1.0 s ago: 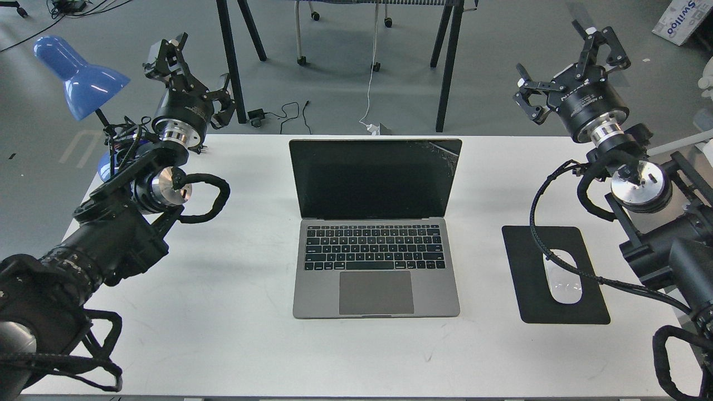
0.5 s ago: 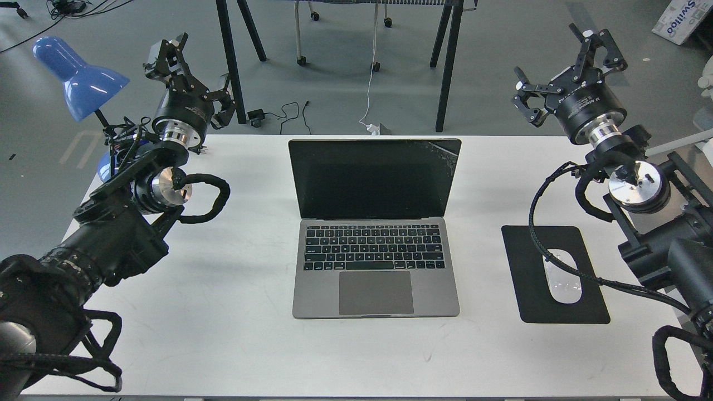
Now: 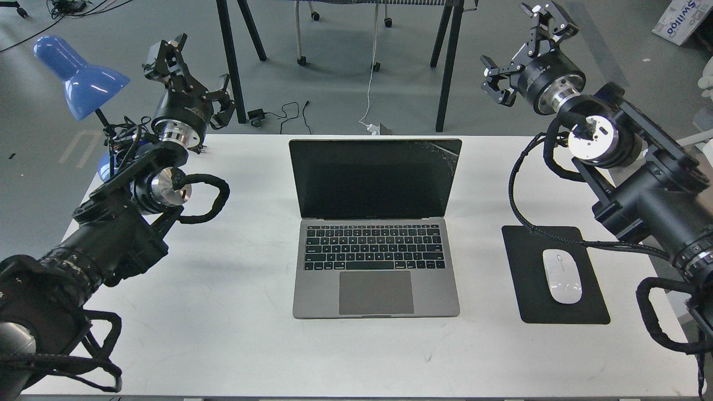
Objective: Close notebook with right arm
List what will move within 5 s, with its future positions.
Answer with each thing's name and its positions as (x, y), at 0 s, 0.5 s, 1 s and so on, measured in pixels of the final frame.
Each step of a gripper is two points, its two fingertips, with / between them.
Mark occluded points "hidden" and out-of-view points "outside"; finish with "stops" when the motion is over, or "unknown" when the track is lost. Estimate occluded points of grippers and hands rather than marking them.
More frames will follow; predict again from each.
grey laptop: (375, 228) (375, 228) (375, 228) (375, 228) (375, 232) (376, 239) (377, 256) (377, 267) stops
robot's right gripper: (517, 2)/(482, 52) (459, 9)/(438, 59) (437, 36)/(428, 85) (421, 52)/(422, 98) (398, 68)/(405, 113) (383, 93)/(396, 136) (366, 135)/(386, 174) (363, 194)/(389, 227) (375, 232)/(405, 261) (388, 248)/(419, 275) (396, 241)/(425, 268)

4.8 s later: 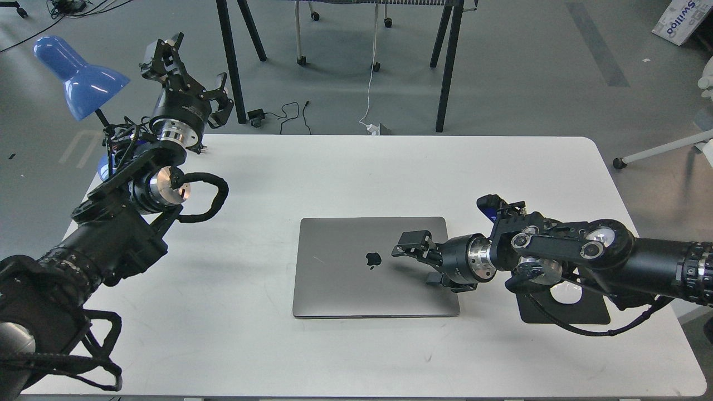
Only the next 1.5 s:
robot's right gripper: (397, 252)/(428, 278) (387, 197)/(413, 228) outside/(455, 53) outside/(513, 16)

